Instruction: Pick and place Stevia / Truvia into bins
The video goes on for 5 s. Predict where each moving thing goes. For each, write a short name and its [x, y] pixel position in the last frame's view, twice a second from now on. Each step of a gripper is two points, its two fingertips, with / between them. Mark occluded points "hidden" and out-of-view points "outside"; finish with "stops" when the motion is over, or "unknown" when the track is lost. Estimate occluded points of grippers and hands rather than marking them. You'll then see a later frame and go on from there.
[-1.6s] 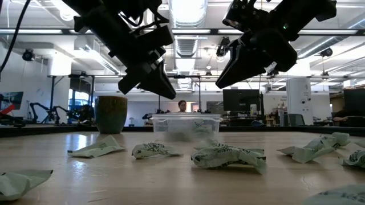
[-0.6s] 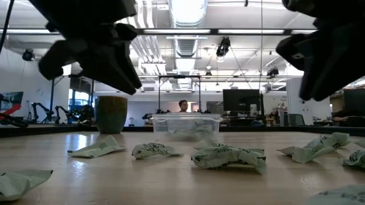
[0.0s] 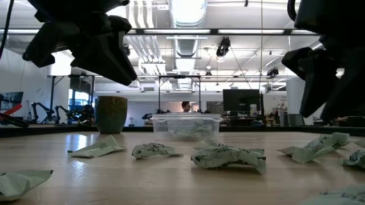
crumpled green sweetener packet: [327, 143] [323, 142] [318, 141] [302, 133] [239, 95] [204, 90] [196, 91] [173, 125] [169, 131] stops
robot's left gripper: [133, 77]/[129, 80] [132, 75]/[128, 79] [132, 76]/[127, 79] [132, 76]/[127, 79] [132, 76]/[127, 79] [129, 78]/[125, 82] [129, 78]/[125, 82] [126, 82]/[121, 86] [123, 91]/[116, 92] [119, 115]/[111, 117] [117, 136]/[108, 138]
robot's right gripper: [322, 120]/[304, 116] [327, 138]/[305, 131] [325, 151]/[310, 145] [302, 139]/[300, 137] [229, 88]/[228, 87] [194, 91]/[194, 91] [189, 91]/[189, 91] [190, 93]/[190, 91] [206, 96]/[204, 94] [208, 91]/[206, 90] [208, 91]/[206, 90]

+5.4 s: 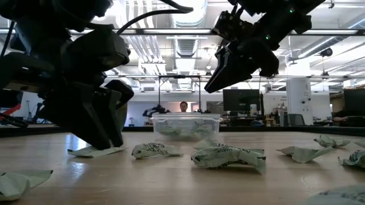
flattish green sweetener packet: [98, 149] [97, 149] [96, 149] [95, 149] [100, 148] [106, 147] [108, 147] [108, 147] [107, 147] [116, 146] [126, 134]
robot's left gripper: [117, 143]/[109, 145] [110, 125]/[101, 126] [107, 136]/[99, 137] [107, 136]/[97, 137] [112, 145]/[103, 146] [110, 144]/[109, 145] [126, 121]/[125, 121] [129, 122]/[118, 122] [130, 143]/[110, 146] [125, 147]/[119, 148] [126, 146]/[125, 146]

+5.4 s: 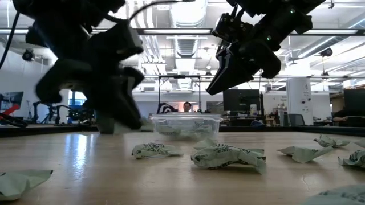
flattish green sweetener packet: [134, 125] [161, 89] [173, 101] [176, 111] [180, 120] [182, 128] stops
crumpled green sweetener packet: [331, 142] [331, 142] [331, 142] [331, 142] [331, 142] [331, 142] [331, 142] [331, 142] [319, 133] [287, 111] [256, 88]
robot's left gripper: [141, 120]/[140, 120] [164, 85]/[164, 86] [174, 97]/[174, 98] [174, 98]/[174, 101] [156, 84]/[153, 87] [138, 71]/[131, 73] stops
robot's right gripper: [210, 93]/[209, 92] [210, 93]/[209, 93] [211, 94]/[209, 93] [211, 94]/[209, 93] [227, 97]/[224, 98] [306, 120]/[301, 121] [316, 120]/[309, 119] [327, 135]/[316, 133] [330, 145]/[320, 142] [321, 143]/[317, 142] [287, 124]/[285, 124]

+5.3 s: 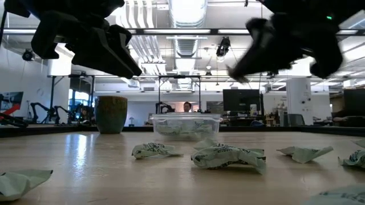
crumpled green sweetener packet: [237, 75] [207, 73] [198, 78] [197, 88] [194, 108] [191, 128] [190, 132] stops
robot's left gripper: [138, 72]/[131, 74] [138, 72]/[131, 74] [138, 72]/[131, 74] [138, 73]/[131, 75] [138, 73]/[131, 76] [118, 87]/[108, 87] [9, 100]/outside outside outside outside outside
robot's right gripper: [231, 74]/[230, 73] [202, 74]/[202, 74] [195, 75]/[195, 75] [191, 90]/[191, 90] [191, 95]/[191, 94] [198, 97]/[197, 94] [201, 95]/[199, 93] stops

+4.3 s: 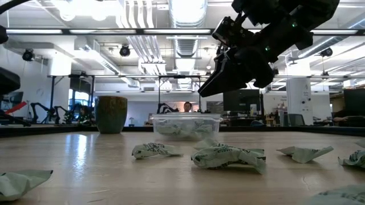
pale green sweetener packet: hidden hidden [14, 108] [75, 96] [145, 87] [172, 96] [181, 119] [184, 125] stops
robot's left gripper: outside outside outside [95, 89]/[95, 89] [161, 82]/[161, 82] [179, 87]/[179, 87] [182, 108]/[182, 108] [183, 104]/[183, 108] [169, 72]/[166, 74] [134, 65]/[124, 68] [133, 71]/[124, 75]
robot's right gripper: [201, 95]/[199, 93] [201, 95]/[200, 93] [201, 95]/[200, 93] [201, 95]/[200, 94] [205, 100]/[203, 98] [207, 103]/[206, 101] [208, 104]/[207, 102] [209, 104]/[207, 103] [215, 84]/[212, 85] [303, 97]/[295, 102] outside/[361, 126]

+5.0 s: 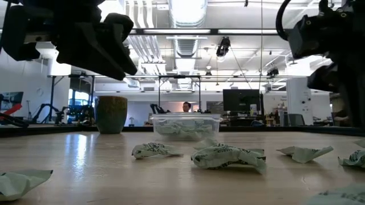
pale green sweetener packet: [362, 143] [362, 143] [362, 143] [362, 143] [362, 143] [358, 140] [347, 133] [294, 118] [242, 104] [196, 93] [196, 96]
robot's right gripper: outside/[361, 126] [360, 129]/[353, 129] [363, 131]/[348, 130] outside/[360, 141] outside/[364, 153] outside [339, 135]/[337, 135] [244, 74]/[244, 73] [203, 69]/[203, 69] [190, 90]/[190, 90] [189, 92]/[189, 92]

